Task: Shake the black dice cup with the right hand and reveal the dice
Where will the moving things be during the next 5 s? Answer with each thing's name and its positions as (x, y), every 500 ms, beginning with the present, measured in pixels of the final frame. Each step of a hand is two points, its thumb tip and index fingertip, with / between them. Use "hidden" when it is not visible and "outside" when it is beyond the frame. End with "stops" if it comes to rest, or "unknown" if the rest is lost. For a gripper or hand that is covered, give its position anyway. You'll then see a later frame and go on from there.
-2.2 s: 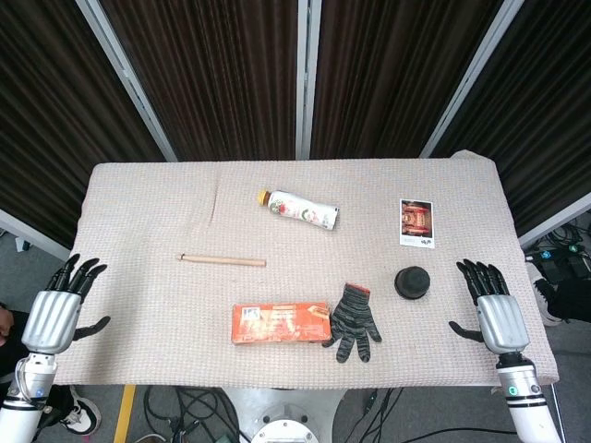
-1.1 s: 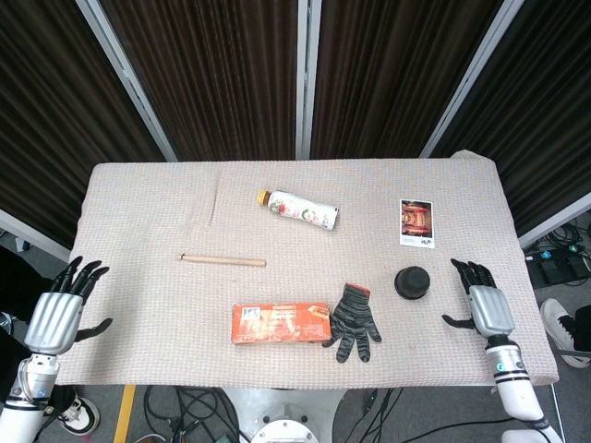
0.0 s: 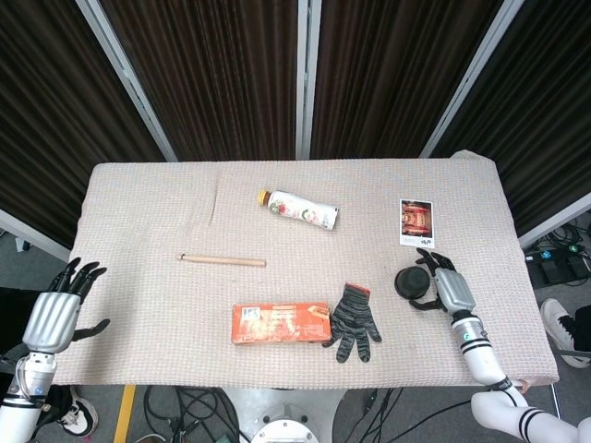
black dice cup cover: (413, 281) (413, 281) (413, 281) (413, 281) (411, 278) (407, 273) (395, 264) (392, 280) (392, 275) (393, 272) (397, 277)
black dice cup base with white dice: (411, 283) (411, 283) (411, 283) (411, 282) (409, 279) (406, 274) (394, 265) (392, 281) (391, 276) (392, 273) (395, 278)
left robot hand: (109, 320)/(105, 269) (107, 319)/(103, 268) (108, 319)/(104, 269) (107, 320)/(104, 269) (106, 319)/(103, 267) (105, 317)/(102, 266) (105, 317)/(101, 264) (104, 316)/(100, 263) (103, 316)/(97, 263) stops
right robot hand: (410, 302)/(416, 261) (405, 302)/(411, 262) (406, 301)/(411, 263) (405, 299)/(411, 263) (404, 296)/(408, 260) (401, 292)/(401, 255) (391, 284)/(388, 245) (390, 298)/(385, 261) (389, 294)/(385, 257) (390, 292)/(387, 254) (394, 296)/(390, 259)

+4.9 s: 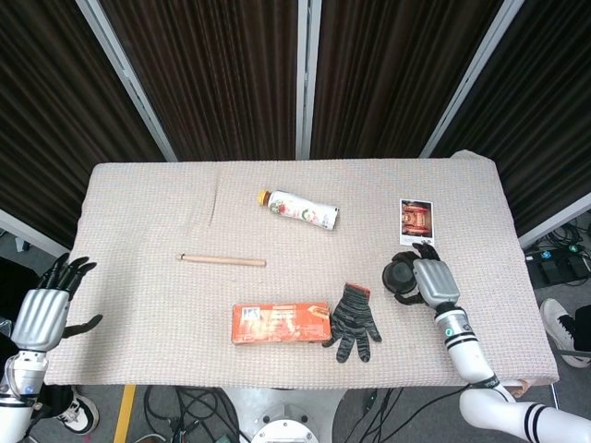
black dice cup cover: (400, 277) (386, 279) (396, 268) (330, 274) (344, 274) (416, 253) (366, 263) (375, 260) (338, 270) (356, 269) (368, 263)
black dice cup base with white dice: (398, 278) (385, 280) (395, 269) (330, 275) (344, 275) (414, 254) (365, 264) (374, 261) (338, 271) (356, 270) (367, 264)
right robot hand: (396, 295)/(392, 258) (384, 298)/(379, 261) (392, 285)/(390, 248) (331, 293)/(321, 256) (345, 293)/(336, 256) (411, 272)/(410, 233) (364, 282)/(358, 244) (373, 279)/(367, 241) (339, 289)/(328, 251) (356, 288)/(347, 251) (366, 282)/(359, 244)

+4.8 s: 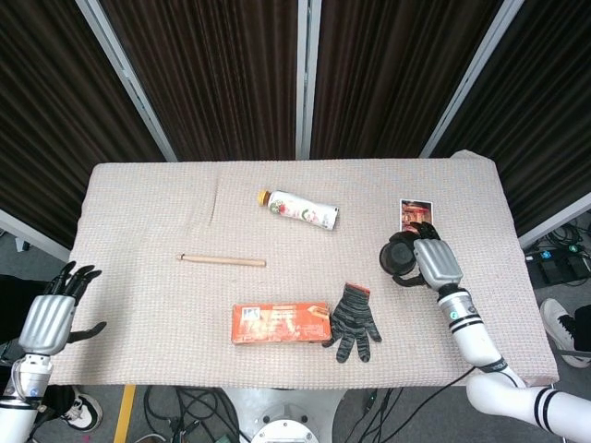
black dice cup cover: (398, 258) (324, 270) (398, 266) (388, 270) (395, 271) (399, 275) (400, 277) (402, 276) (405, 272) (428, 268) (432, 270)
black dice cup base with white dice: (396, 259) (324, 271) (397, 267) (387, 271) (394, 273) (398, 277) stops
right robot hand: (393, 277)/(390, 239) (326, 290)/(314, 252) (395, 284)/(390, 247) (385, 289)/(380, 253) (391, 289)/(387, 254) (396, 294)/(390, 252) (401, 295)/(399, 249) (401, 293)/(402, 256) (402, 289)/(403, 255) (424, 284)/(429, 252) (438, 283)/(444, 235)

